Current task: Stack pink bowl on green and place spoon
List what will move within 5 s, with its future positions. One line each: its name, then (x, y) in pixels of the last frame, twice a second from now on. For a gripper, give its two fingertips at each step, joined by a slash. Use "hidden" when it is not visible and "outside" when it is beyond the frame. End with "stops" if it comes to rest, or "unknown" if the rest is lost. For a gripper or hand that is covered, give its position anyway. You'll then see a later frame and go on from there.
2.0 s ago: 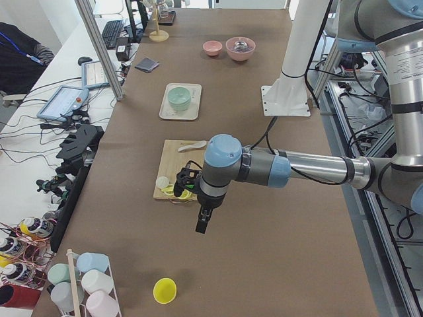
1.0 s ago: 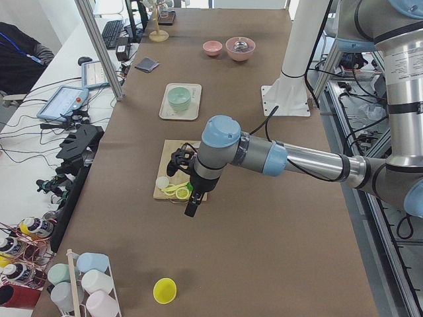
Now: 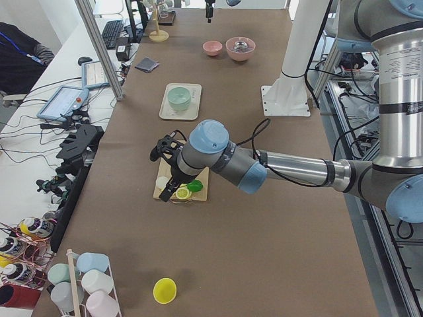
small pink bowl: (212, 48) (212, 48) (212, 48) (212, 48) (205, 51) (192, 55) (179, 60) (178, 73) (177, 86) (178, 92) (178, 93)
robot's right gripper: (211, 21)/(209, 17) (210, 37)/(209, 33) (210, 43)/(210, 40) (212, 46)/(211, 43) (211, 44)/(211, 43) (193, 43)/(193, 43) (182, 53)/(182, 52) (180, 65)/(180, 65) (180, 80)/(181, 80) (182, 85)/(182, 85) (182, 86)/(182, 86)

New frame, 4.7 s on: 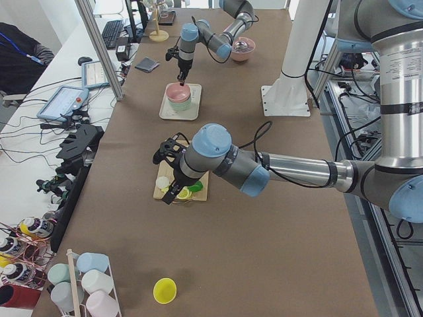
robot's left gripper: (167, 199)/(181, 179) (167, 198)/(181, 179) (167, 198)/(182, 178) (167, 197)/(181, 178) (169, 193)/(180, 172) (170, 175)/(175, 154) (179, 157)/(179, 140) (187, 154)/(186, 140) (189, 153)/(189, 144) (189, 148)/(189, 146) (188, 142)/(188, 140)
robot's right gripper: (182, 86)/(182, 85) (183, 86)/(183, 86) (183, 87)/(183, 87) (181, 88)/(182, 87) (171, 79)/(177, 73) (175, 53)/(177, 47) (184, 32)/(184, 27) (194, 21)/(195, 14) (199, 17)/(200, 11) stops

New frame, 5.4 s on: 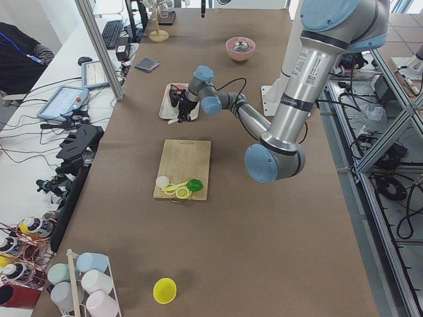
white spoon: (182, 119) (174, 101) (175, 99) (176, 99) (176, 99) hidden hidden hidden (176, 99) stops
robot's left gripper: (180, 121)/(179, 118) (172, 101)/(171, 99) (173, 101)/(172, 99) (176, 98)/(175, 96) (179, 100)/(175, 90) (176, 103)/(177, 93) (161, 133)/(168, 123) (166, 179)/(176, 163) (186, 207)/(193, 186) (197, 216)/(202, 193) (196, 226)/(201, 203)
robot's right gripper: (205, 19)/(205, 12) (206, 19)/(206, 12) (206, 19)/(206, 12) (206, 18)/(206, 12) (207, 19)/(207, 12) (209, 19)/(209, 12) (210, 18)/(211, 12) (211, 14)/(211, 8) (214, 11)/(214, 5) stops

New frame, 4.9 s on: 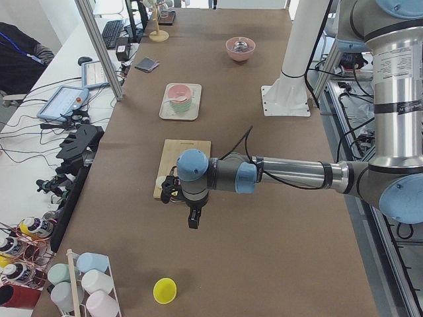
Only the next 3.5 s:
robot's left gripper: (196, 224)/(201, 201) (196, 231)/(201, 208) (200, 230)/(206, 207) stops

